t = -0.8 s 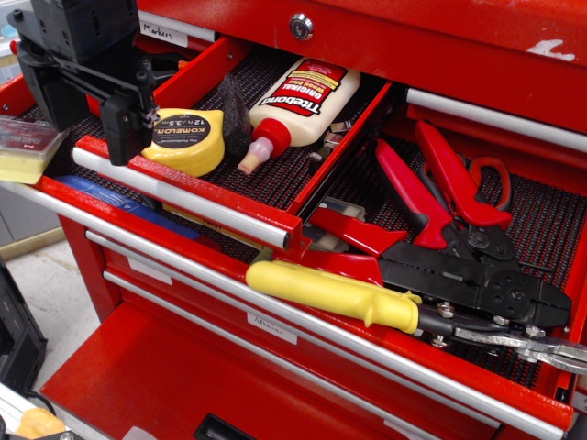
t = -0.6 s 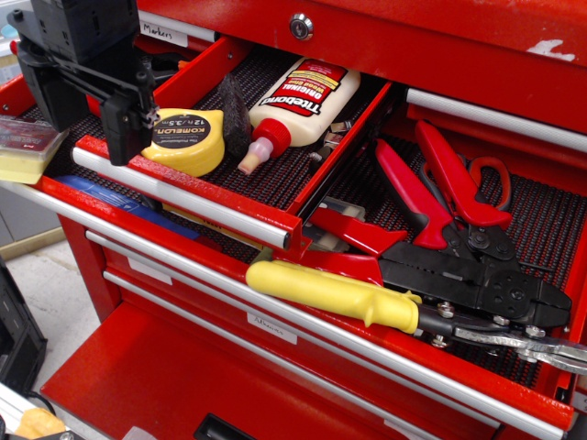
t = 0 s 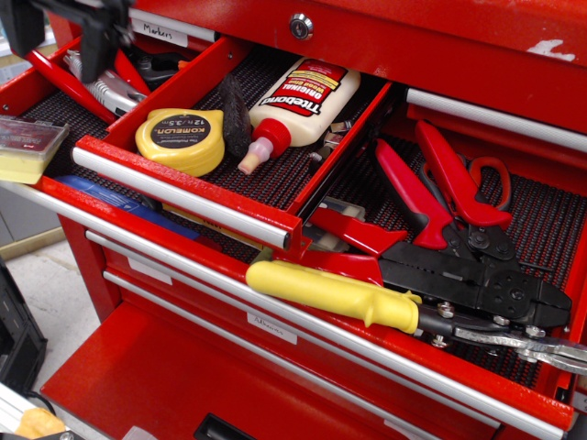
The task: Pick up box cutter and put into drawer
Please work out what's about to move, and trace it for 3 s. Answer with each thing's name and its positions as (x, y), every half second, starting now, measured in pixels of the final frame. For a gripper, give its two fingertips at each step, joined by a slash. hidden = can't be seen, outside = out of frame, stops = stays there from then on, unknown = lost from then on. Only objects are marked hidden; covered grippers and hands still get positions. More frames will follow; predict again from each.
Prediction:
silver box cutter: (105, 86) (105, 86) (105, 86) (105, 86) (101, 90) (90, 89) (134, 48)
red-handled pliers: (96, 81) (96, 81) (96, 81) (96, 81) (96, 81) (80, 91) (82, 90)
black gripper: (24, 54)/(90, 82) (45, 48)/(115, 56) (65, 66)/(132, 66) (75, 88)/(138, 85) (72, 106)/(129, 99) (58, 100)/(115, 98) (93, 52)/(156, 57)

